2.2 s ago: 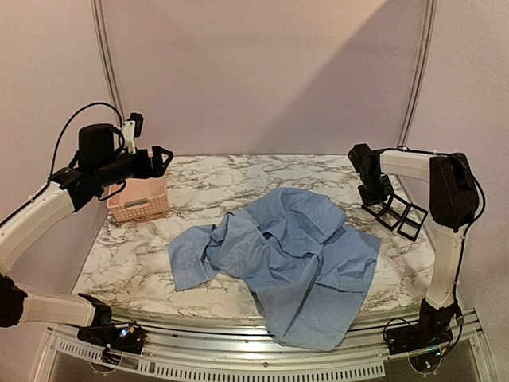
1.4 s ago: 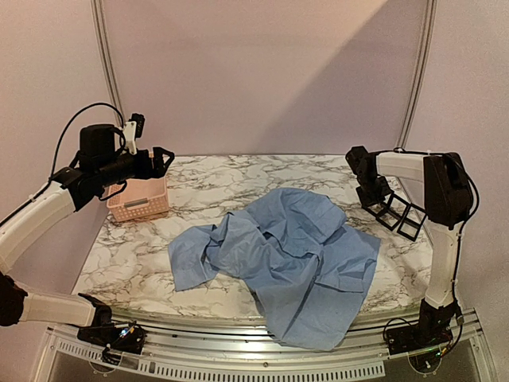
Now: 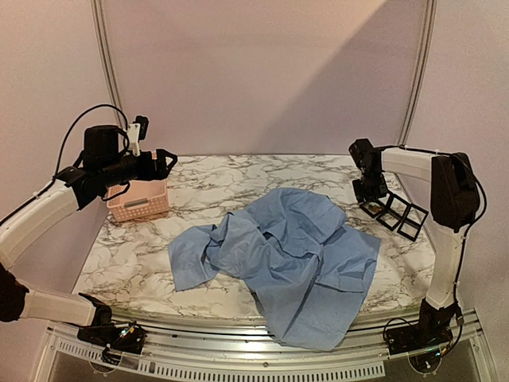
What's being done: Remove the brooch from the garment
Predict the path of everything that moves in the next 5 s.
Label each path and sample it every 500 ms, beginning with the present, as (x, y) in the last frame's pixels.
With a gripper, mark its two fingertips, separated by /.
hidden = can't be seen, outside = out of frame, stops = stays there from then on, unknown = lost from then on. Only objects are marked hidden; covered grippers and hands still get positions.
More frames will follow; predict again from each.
round white brooch: hidden hidden hidden hidden hidden (243, 224) (244, 229) (245, 232) (245, 232) (247, 233) (252, 235)
robot's left gripper: (151, 159)/(176, 159) (184, 178)/(206, 176) (203, 218)/(224, 210) (215, 222)/(237, 217) (231, 224)/(231, 224) (220, 238)/(220, 238) (209, 250)/(217, 250) (205, 226)/(225, 224) (210, 234)/(228, 230) (211, 242)/(230, 237) (217, 250)/(237, 243)
robot's right gripper: (363, 199)/(376, 196) (331, 171)/(349, 170) (312, 193)/(327, 192) (304, 195)/(319, 190) (303, 195)/(304, 195) (318, 184)/(318, 184) (317, 186)/(324, 186) (292, 175)/(310, 169) (250, 211)/(259, 201) (252, 230)/(260, 222) (260, 245)/(267, 238)

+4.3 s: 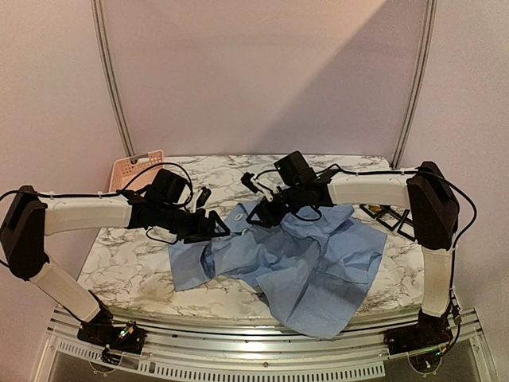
round white brooch: (245, 232) (250, 234) (254, 236) (254, 230) (251, 230) (249, 234) (249, 234) hidden hidden hidden hidden
robot's left gripper: (211, 237)/(229, 233) (210, 250)/(231, 244) (228, 251)/(240, 246) (237, 240)/(237, 240) (232, 238)/(233, 239) (231, 243)/(232, 243) (232, 243)/(232, 243) (232, 243)/(232, 243) (231, 242)/(232, 243) (231, 242)/(232, 242) (228, 246)/(228, 246)
robot's right gripper: (248, 221)/(256, 212) (258, 241)/(265, 234) (259, 242)/(267, 235) (258, 232)/(266, 225) (257, 230)/(264, 222) (251, 225)/(256, 218) (248, 235)/(252, 227) (245, 238)/(247, 231) (246, 238)/(248, 234) (250, 238)/(250, 238) (247, 236)/(251, 231)

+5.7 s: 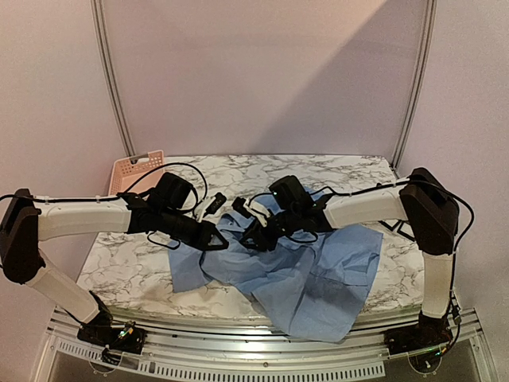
round white brooch: hidden hidden (241, 231) (244, 227) (248, 225) (249, 228) (249, 231) (248, 236) (247, 241) stops
robot's left gripper: (227, 245)/(227, 245) (226, 245)/(227, 245) (205, 236)/(220, 240) (217, 206)/(233, 212) (235, 228)/(241, 230) (242, 237)/(242, 238) (242, 238)/(243, 238) (242, 238)/(243, 238) (240, 247)/(242, 248) (224, 241)/(237, 243) (221, 252)/(227, 251)
robot's right gripper: (239, 245)/(243, 237) (241, 241)/(242, 239) (245, 241)/(245, 240) (248, 231)/(249, 231) (252, 227)/(252, 226) (252, 229)/(255, 227) (254, 229)/(258, 227) (256, 229)/(256, 229) (256, 226)/(262, 223) (256, 225)/(266, 222) (246, 222)/(256, 218)

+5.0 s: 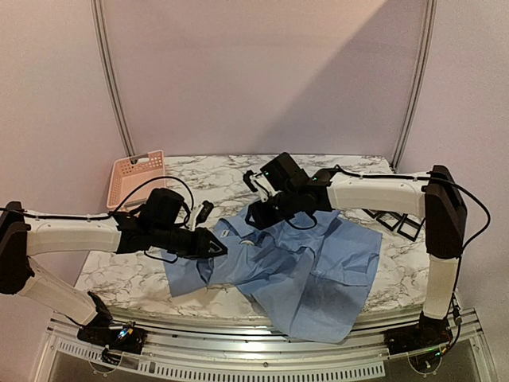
round white brooch: (247, 244) (247, 247) hidden hidden hidden hidden hidden hidden hidden hidden (260, 247)
robot's left gripper: (221, 252)/(227, 251) (230, 267)/(232, 267) (230, 272)/(232, 272) (231, 272)/(232, 273) (230, 272)/(232, 273) (225, 265)/(234, 265) (218, 241)/(234, 239) (232, 229)/(238, 227) (241, 228)/(241, 228) (246, 244)/(247, 244) (247, 258)/(247, 258)
robot's right gripper: (246, 222)/(256, 218) (240, 235)/(248, 230) (236, 247)/(244, 241) (236, 253)/(243, 246) (241, 256)/(247, 252) (247, 249)/(248, 249) (249, 225)/(251, 224) (246, 207)/(247, 207) (243, 207)/(244, 207) (251, 207)/(268, 205) (259, 225)/(272, 224)

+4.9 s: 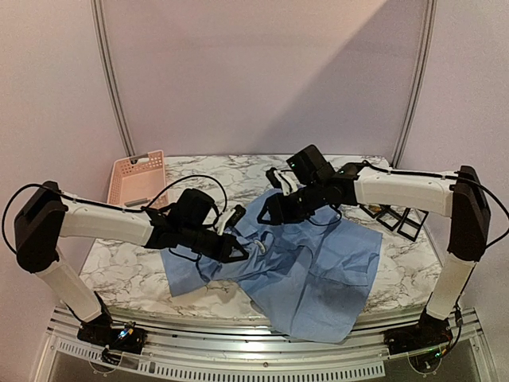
round white brooch: (260, 247) (261, 248) (262, 249) (263, 250) (263, 250) (262, 245) (258, 232) (254, 219) (254, 221) (254, 224) (254, 226)
robot's left gripper: (247, 257)/(248, 257) (247, 259)/(248, 259) (248, 259)/(248, 259) (248, 259)/(248, 259) (248, 259)/(248, 259) (242, 249)/(254, 251) (227, 204)/(242, 206) (236, 222)/(248, 224) (244, 230)/(248, 230) (248, 233)/(249, 233) (249, 234)/(249, 234)
robot's right gripper: (259, 220)/(272, 220) (257, 238)/(269, 236) (258, 245)/(263, 244) (259, 245)/(263, 244) (261, 247)/(262, 247) (263, 241)/(264, 241) (255, 221)/(256, 221) (257, 216)/(257, 216) (258, 220)/(258, 220) (258, 224)/(258, 224) (258, 225)/(258, 225)

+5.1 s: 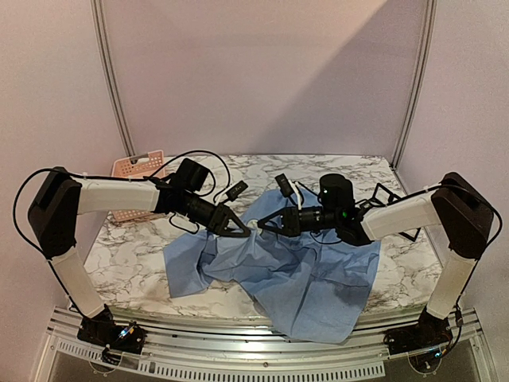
robot's right gripper: (258, 225)/(258, 225) (255, 228)/(259, 227) (256, 229)/(259, 228) (255, 228)/(257, 228) (255, 231)/(256, 231) (254, 231)/(254, 231) (251, 231)/(252, 231) (250, 232)/(251, 232) (255, 226)/(262, 224) (259, 220)/(266, 218) (261, 224)/(265, 225)

